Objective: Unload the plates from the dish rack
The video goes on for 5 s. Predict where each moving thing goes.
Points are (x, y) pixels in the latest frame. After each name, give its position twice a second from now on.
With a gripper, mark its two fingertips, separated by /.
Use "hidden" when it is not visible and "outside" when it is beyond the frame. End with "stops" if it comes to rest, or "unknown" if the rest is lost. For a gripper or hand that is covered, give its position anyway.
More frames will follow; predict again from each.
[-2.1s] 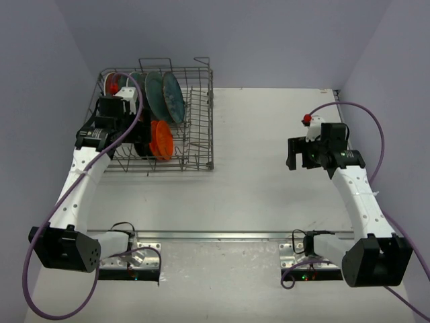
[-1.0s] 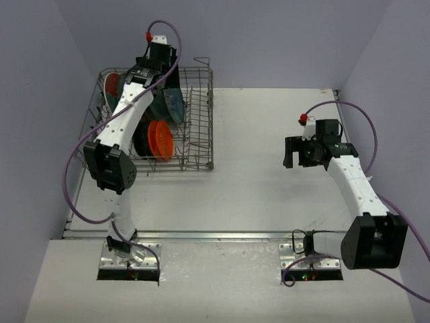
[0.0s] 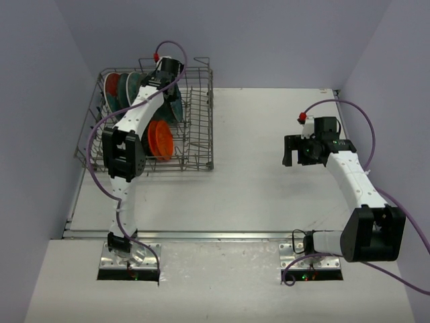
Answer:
dark teal glossy plate: (174, 96) (172, 95) (167, 80) (185, 93) (210, 126) (223, 129) (250, 120) (269, 115) (258, 120) (250, 126) (251, 126)
robot's left gripper: (164, 99)/(165, 99) (164, 97)/(165, 97) (147, 64)/(148, 64) (177, 95)/(178, 95) (201, 123)/(201, 123) (204, 129)/(205, 129) (176, 98)/(190, 101) (149, 87)/(167, 86) (143, 90)/(163, 88) (143, 96)/(163, 92) (136, 95)/(157, 92)
robot's right gripper: (284, 162)/(305, 160) (283, 160)/(305, 158) (280, 149)/(301, 147) (267, 125)/(282, 120) (240, 127)/(251, 122) (231, 128)/(232, 128) (275, 119)/(275, 119) (283, 122)/(283, 123) (267, 120)/(267, 121) (263, 129)/(263, 129) (265, 124)/(273, 131)

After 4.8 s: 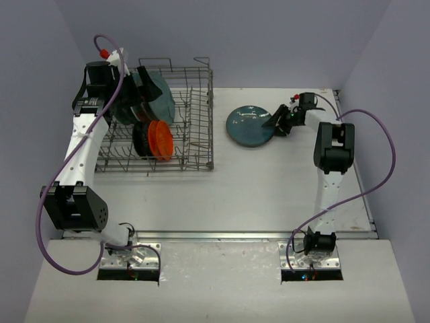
plain grey-green plate: (159, 98) (159, 98) (159, 98) (160, 97) (161, 96) (159, 91) (161, 63) (195, 97) (210, 116) (225, 116) (274, 108)
robot's left gripper: (139, 96)/(160, 92) (122, 86)/(145, 82) (132, 78)/(147, 79) (149, 91)/(159, 92) (154, 92)/(155, 92) (150, 83)/(151, 83) (147, 56)/(149, 56) (188, 91)/(189, 91) (199, 110)/(199, 110) (194, 106)/(203, 106) (173, 76)/(186, 77)
robot's right gripper: (263, 126)/(268, 132) (271, 122)/(287, 128) (283, 108)/(305, 112) (281, 117)/(302, 120) (278, 120)/(299, 123) (278, 117)/(298, 120) (270, 114)/(287, 116) (249, 114)/(257, 112) (228, 121)/(234, 119) (238, 124)/(238, 124) (290, 114)/(290, 115)

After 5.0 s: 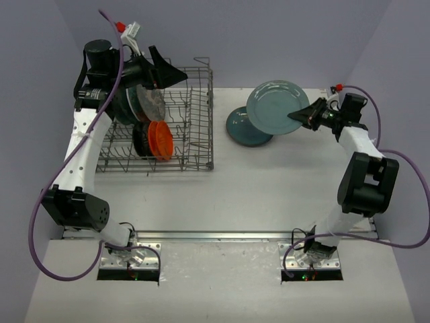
plain grey-green plate: (277, 108) (262, 117) (252, 123) (252, 122) (256, 123) (253, 125) (251, 126) (247, 126) stops
robot's left gripper: (173, 74)/(186, 76) (172, 76)/(186, 77) (171, 75)/(186, 77) (171, 76)/(186, 77) (171, 77)/(186, 78) (171, 77)/(186, 78) (171, 78)/(186, 79) (170, 77)/(186, 78) (125, 61)/(149, 58) (126, 83)/(136, 83) (135, 96)/(143, 96)
robot's right gripper: (288, 116)/(289, 116) (272, 123)/(272, 124) (263, 128)/(263, 128) (262, 123)/(266, 127) (263, 124)/(273, 128) (261, 126)/(277, 128) (259, 124)/(276, 126) (254, 127)/(271, 130) (257, 111)/(277, 112) (264, 115)/(285, 114) (264, 118)/(284, 117)

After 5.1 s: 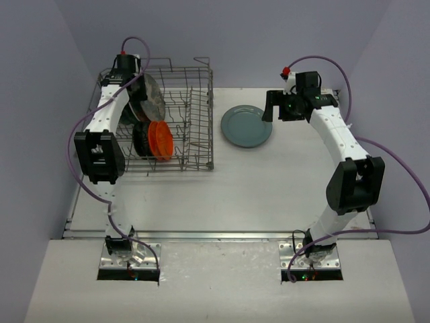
grey plate with reindeer pattern: (150, 98) (152, 92) (148, 57) (190, 94) (207, 116) (230, 118) (253, 117) (257, 124) (248, 122) stops
robot's left gripper: (138, 99)/(142, 99) (141, 98)/(143, 98) (134, 60)/(136, 60) (172, 86)/(173, 87) (193, 117)/(193, 117) (196, 122)/(198, 123) (177, 106)/(192, 108) (170, 103)/(187, 103) stops
robot's right gripper: (263, 118)/(284, 117) (262, 119)/(283, 118) (262, 117)/(282, 117) (251, 108)/(265, 105) (239, 112)/(246, 110) (230, 124)/(230, 124) (278, 115)/(278, 115) (273, 126)/(273, 126) (262, 121)/(262, 121) (259, 123)/(261, 126) (253, 120)/(268, 126)

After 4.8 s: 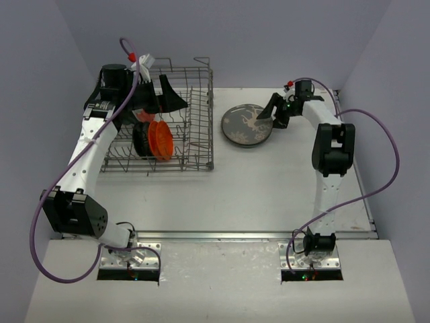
red plate with teal flower: (141, 98) (141, 98) (141, 98) (141, 98) (141, 98) (140, 98) (134, 93) (140, 61) (176, 79) (211, 97) (246, 114)
robot's left gripper: (170, 104)/(186, 105) (150, 98)/(171, 96) (113, 68)/(129, 68) (120, 81)/(132, 82) (128, 94)/(135, 94) (129, 93)/(130, 93) (121, 84)/(122, 84) (128, 59)/(128, 59) (179, 106)/(179, 106) (190, 115)/(191, 115) (179, 93)/(191, 95)
robot's right gripper: (257, 118)/(266, 125) (254, 121)/(273, 124) (261, 108)/(283, 108) (263, 117)/(284, 116) (260, 118)/(282, 117) (259, 119)/(280, 118) (258, 119)/(279, 118) (250, 112)/(268, 110) (235, 108)/(247, 105) (228, 117)/(228, 117) (265, 114)/(265, 114)

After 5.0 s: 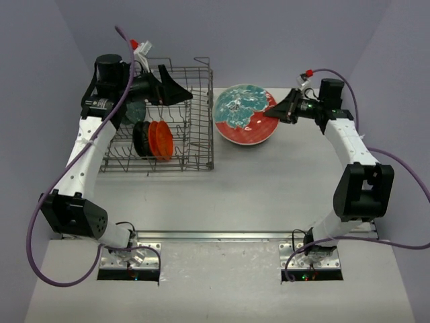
red plate with teal flower: (246, 114) (247, 116) (248, 118) (246, 124) stops
dark teal speckled plate: (131, 98) (131, 98) (131, 98) (131, 98) (131, 98) (131, 98) (131, 98) (131, 98) (132, 98) (132, 83) (143, 52)
robot's left gripper: (178, 93)/(191, 95) (166, 79)/(182, 82) (163, 81)/(180, 84) (163, 86)/(180, 89) (163, 87)/(181, 90) (139, 86)/(163, 83) (109, 63)/(130, 61) (111, 92)/(124, 91) (122, 100)/(125, 99) (123, 95)/(124, 95) (129, 51)/(130, 51)
robot's right gripper: (265, 114)/(265, 114) (283, 118)/(283, 118) (267, 117)/(267, 118) (260, 124)/(261, 125) (257, 117)/(268, 125) (253, 122)/(272, 124) (265, 106)/(287, 106) (266, 111)/(288, 110) (263, 116)/(284, 116) (262, 115)/(282, 114) (256, 108)/(274, 104)

